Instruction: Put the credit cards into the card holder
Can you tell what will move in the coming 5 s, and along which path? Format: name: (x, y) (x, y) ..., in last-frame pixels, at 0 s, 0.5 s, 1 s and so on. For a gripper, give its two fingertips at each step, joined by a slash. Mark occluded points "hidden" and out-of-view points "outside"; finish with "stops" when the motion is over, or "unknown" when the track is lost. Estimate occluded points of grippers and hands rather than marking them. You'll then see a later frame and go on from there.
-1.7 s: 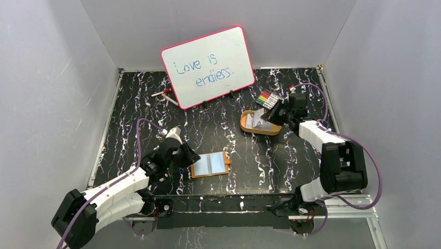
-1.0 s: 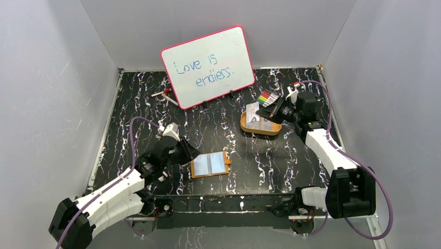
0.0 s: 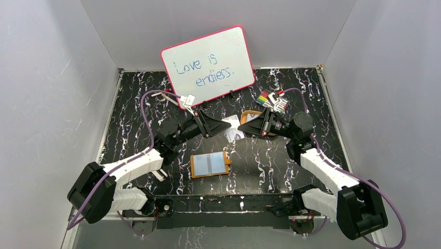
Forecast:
silver printed credit card: (233, 128) (233, 128) (233, 128) (232, 128) (231, 129) (230, 130) (228, 131) (227, 133) (228, 135) (228, 140) (224, 151)
robot's left gripper: (228, 124)/(231, 124) (223, 129)/(224, 131) (224, 130)/(225, 132) (225, 130)/(226, 132) (227, 128)/(228, 129) (227, 129)/(227, 129) (226, 128)/(226, 128) (223, 130)/(223, 130) (225, 136)/(225, 136) (224, 139)/(225, 138) (197, 150)/(203, 148)
robot's right gripper: (238, 126)/(238, 126) (239, 125)/(239, 125) (238, 126)/(238, 126) (238, 126)/(238, 126) (236, 128)/(236, 128) (236, 128)/(236, 128) (236, 129)/(236, 129) (235, 133)/(235, 133) (234, 135)/(235, 136) (231, 138)/(231, 138) (225, 153)/(225, 153)

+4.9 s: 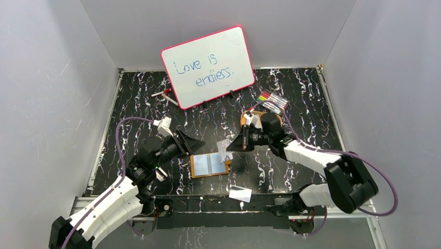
silver printed credit card: (225, 150) (219, 157) (214, 162) (213, 162) (211, 162) (210, 164) (211, 161) stops
robot's left gripper: (199, 144)/(205, 142) (190, 161)/(198, 158) (190, 163)/(197, 160) (190, 166)/(196, 163) stops
robot's right gripper: (227, 149)/(227, 149) (218, 161)/(218, 161) (214, 161)/(214, 161) (213, 160)/(213, 160) (213, 160)/(213, 160) (211, 162)/(211, 162) (212, 157)/(212, 157) (215, 160)/(215, 160) stops

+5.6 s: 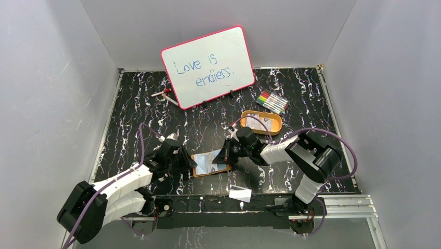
robot's right gripper: (213, 162)/(213, 162) (215, 160)/(215, 160) (217, 158)/(217, 158) (215, 158)/(215, 158) (215, 158)/(215, 158) (214, 161)/(214, 161) (212, 162)/(212, 162) (210, 162)/(211, 163) (212, 164)/(215, 165) (208, 164)/(211, 165) (204, 165)/(208, 166)

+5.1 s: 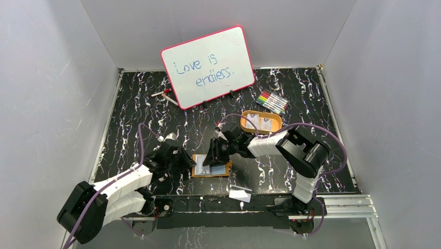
robot's left gripper: (192, 165)/(195, 163) (190, 165)/(194, 163) (194, 156)/(198, 154) (196, 160)/(199, 158) (195, 162)/(199, 160) (194, 164)/(198, 162) (194, 164)/(198, 162) (194, 164)/(198, 162) (191, 164)/(194, 162) (188, 150)/(193, 148) (193, 151)/(201, 148)
robot's right gripper: (203, 164)/(208, 166) (206, 157)/(214, 157) (220, 164)/(225, 164) (224, 166)/(228, 166) (223, 163)/(227, 163) (220, 165)/(225, 166) (218, 167)/(224, 168) (213, 165)/(218, 166) (201, 166)/(206, 166) (203, 161)/(209, 160) (230, 191)/(240, 184)

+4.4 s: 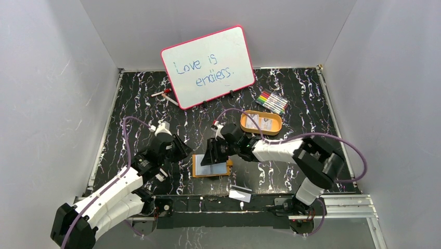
silver credit card with black stripe: (240, 193) hidden hidden hidden hidden (241, 192) (248, 191) hidden hidden hidden (251, 193)
robot's right gripper: (201, 163)/(207, 163) (226, 183)/(236, 178) (234, 199)/(247, 188) (235, 198)/(247, 188) (235, 199)/(245, 189) (236, 198)/(239, 195) (245, 195)/(246, 194) (248, 194)/(251, 191) (243, 199)/(253, 190) (245, 197)/(251, 193) (243, 195)/(254, 189)

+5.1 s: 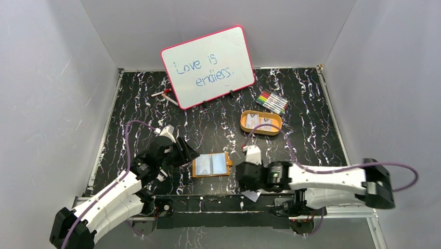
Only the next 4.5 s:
silver credit card with black stripe: (251, 193) (247, 194) (242, 198) (239, 200) (237, 201) stops
robot's left gripper: (190, 158)/(199, 154) (192, 158)/(200, 154) (202, 168)/(210, 166) (211, 185)/(220, 184) (218, 194)/(228, 194) (221, 196)/(227, 196) stops
robot's right gripper: (240, 185)/(252, 182) (243, 185)/(258, 186) (238, 185)/(252, 187) (236, 192)/(249, 194) (243, 198)/(255, 199) (241, 199)/(248, 200) (239, 203)/(244, 204) (239, 204)/(243, 204) (239, 197)/(242, 198) (237, 197)/(237, 197)

